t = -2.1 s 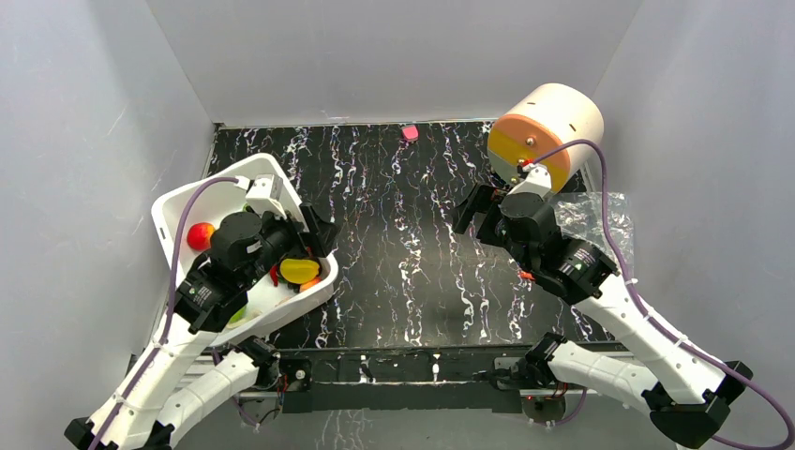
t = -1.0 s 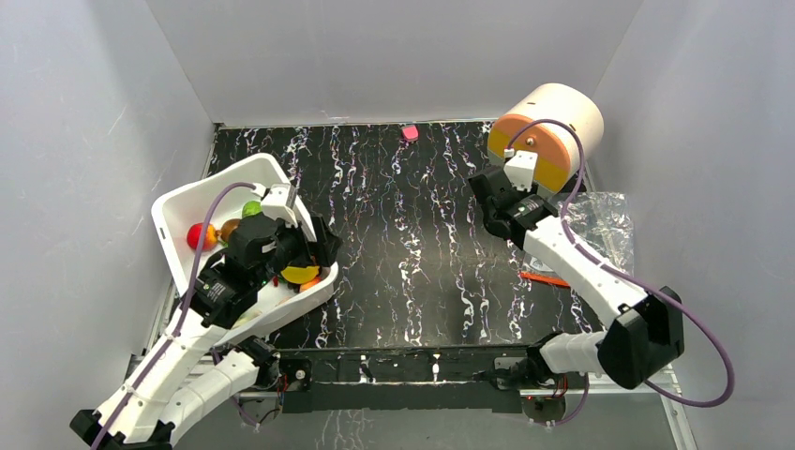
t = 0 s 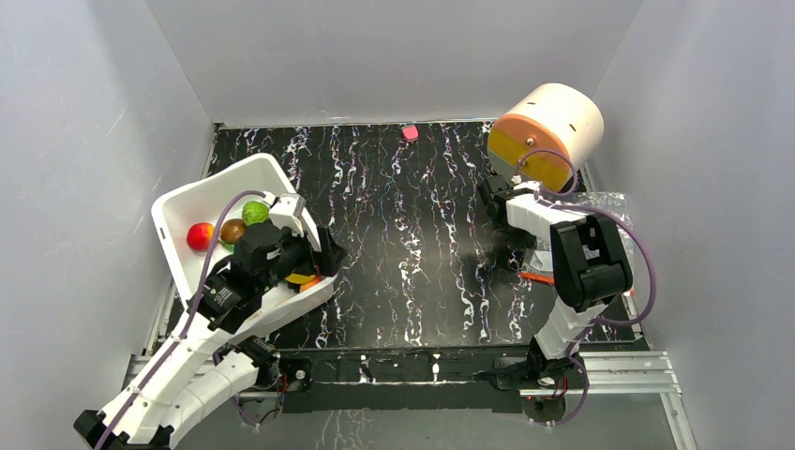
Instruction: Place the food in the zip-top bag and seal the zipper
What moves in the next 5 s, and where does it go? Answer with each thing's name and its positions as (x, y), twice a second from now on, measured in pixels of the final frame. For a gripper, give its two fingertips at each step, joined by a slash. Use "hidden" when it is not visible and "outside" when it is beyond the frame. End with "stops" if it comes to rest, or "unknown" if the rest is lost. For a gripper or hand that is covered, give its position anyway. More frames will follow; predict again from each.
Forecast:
clear zip-top bag with orange zipper: (581, 241) (583, 241) (577, 247) (574, 250) (573, 250) (570, 250) (542, 248) (488, 241) (436, 223) (420, 219) (416, 221)
robot's left gripper: (315, 244)/(347, 250) (311, 240)/(343, 247) (311, 239)/(343, 246) (313, 240)/(345, 248) (312, 239)/(344, 247) (312, 239)/(343, 250) (324, 241)/(352, 256) (352, 235)/(374, 249) (371, 231)/(390, 243) (385, 232)/(401, 246) (397, 241)/(399, 243)
robot's right gripper: (529, 246)/(534, 247) (533, 252)/(535, 252) (524, 250)/(524, 250) (495, 242)/(503, 244) (512, 250)/(527, 254) (522, 253)/(522, 253) (494, 240)/(494, 240) (453, 226)/(453, 226) (426, 203)/(426, 203) (414, 196)/(414, 196) (407, 198)/(407, 198)

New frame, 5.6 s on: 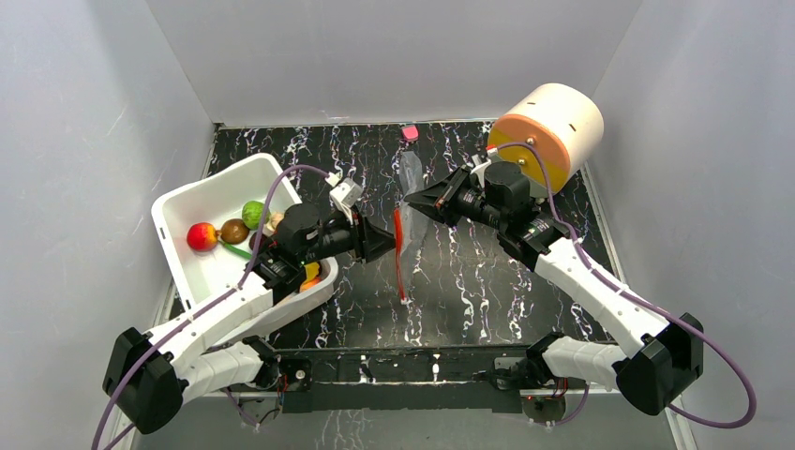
clear zip-top bag with orange zipper: (411, 224) (408, 211) (407, 219) (412, 229) (408, 224) (404, 222) (402, 223) (397, 227) (393, 234) (390, 242) (391, 248)
robot's left gripper: (396, 239)/(400, 243) (394, 243)/(405, 263) (400, 245)/(400, 245) (396, 240)/(396, 240) (397, 237)/(397, 237) (394, 235)/(394, 235) (395, 234)/(395, 234) (388, 236)/(397, 236) (388, 237)/(392, 239) (392, 238)/(392, 238) (387, 247)/(392, 252)
robot's right gripper: (406, 198)/(406, 198) (409, 195)/(409, 195) (406, 198)/(406, 198) (421, 209)/(434, 213) (423, 239)/(437, 235) (402, 260)/(417, 252) (403, 253)/(403, 253) (399, 251)/(399, 251) (388, 258)/(388, 258) stops

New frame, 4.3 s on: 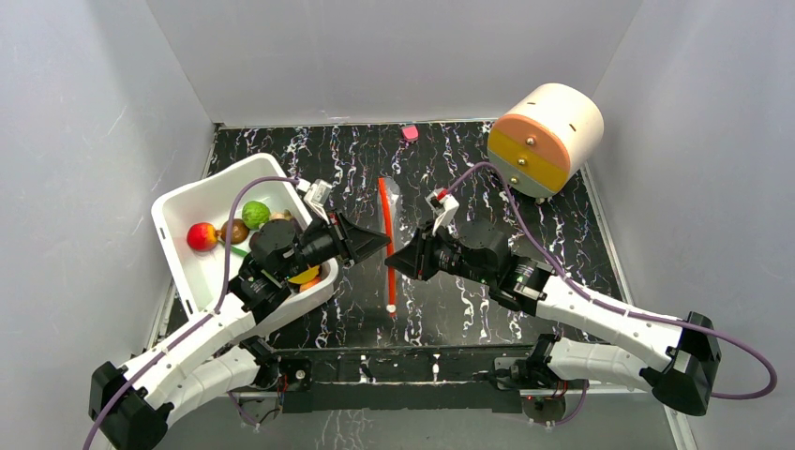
clear zip-top bag with orange zipper: (390, 239) (391, 247) (391, 254) (393, 254) (397, 248) (394, 258) (400, 261) (402, 266) (405, 262) (410, 252) (403, 262)
robot's left gripper: (390, 239)/(391, 239) (391, 243)/(392, 243) (389, 246)/(395, 253) (395, 252)/(395, 252) (391, 248)/(391, 248) (389, 254)/(389, 254) stops
robot's right gripper: (386, 260)/(388, 259) (391, 257)/(391, 257) (387, 263)/(387, 263) (387, 268)/(391, 265) (399, 261)/(399, 261) (411, 251)/(411, 251) (422, 241)/(422, 241) (402, 255)/(414, 250) (424, 247)/(433, 244) (436, 235)/(448, 232) (418, 236)/(439, 229)

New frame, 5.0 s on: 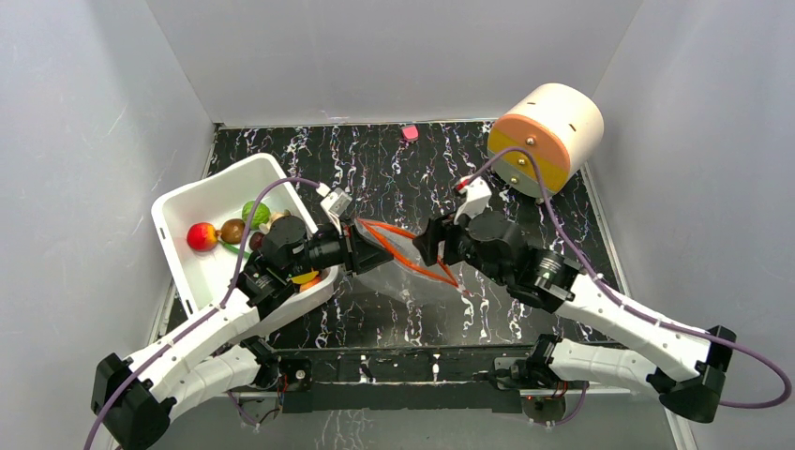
clear zip-top bag with orange zipper: (402, 262) (407, 260) (422, 241) (455, 200) (426, 222) (409, 237) stops
beige garlic bulb: (280, 220) (280, 220) (280, 220) (280, 220) hidden hidden hidden hidden hidden hidden (263, 302)
robot's left gripper: (395, 256)/(395, 256) (395, 256)/(395, 256) (389, 249)/(396, 254) (363, 239)/(386, 251) (339, 240)/(370, 249) (297, 228)/(335, 228) (275, 235)/(306, 229) (280, 258)/(310, 251) (287, 266)/(313, 260) (290, 258)/(301, 255) (276, 250)/(301, 244)
robot's right gripper: (416, 239)/(437, 232) (419, 249)/(434, 241) (446, 228)/(446, 228) (471, 212)/(471, 212) (431, 246)/(431, 246) (421, 248)/(421, 248) stops

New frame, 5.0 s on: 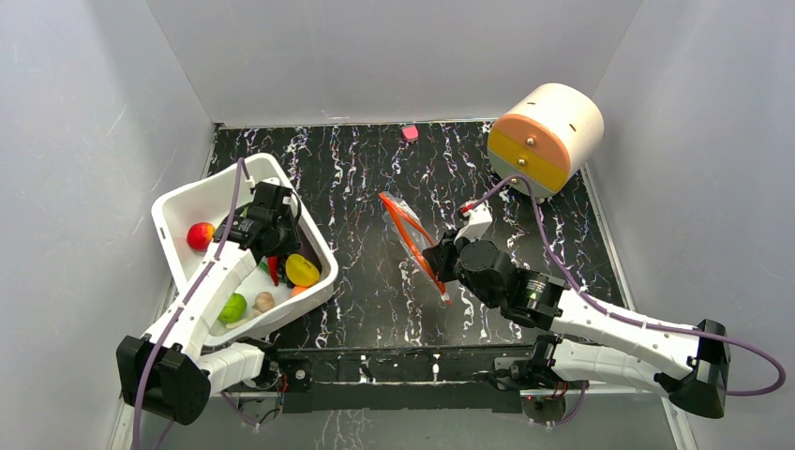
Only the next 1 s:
robot's left gripper: (286, 247)/(295, 245) (263, 246)/(284, 239) (271, 250)/(285, 246)

